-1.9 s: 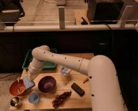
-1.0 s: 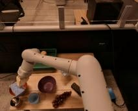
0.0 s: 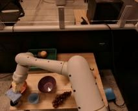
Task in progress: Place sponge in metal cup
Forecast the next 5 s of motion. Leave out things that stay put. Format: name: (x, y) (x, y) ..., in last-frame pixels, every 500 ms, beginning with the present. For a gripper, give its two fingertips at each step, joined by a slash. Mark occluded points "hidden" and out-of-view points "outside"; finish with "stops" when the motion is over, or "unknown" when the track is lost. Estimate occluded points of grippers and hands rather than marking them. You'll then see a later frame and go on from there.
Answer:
blue sponge: (13, 95) (13, 97) (13, 98) (13, 99) stops
robot's right gripper: (15, 92)/(14, 93) (14, 94)/(13, 94) (17, 93)/(8, 98) (20, 91)/(4, 100) stops

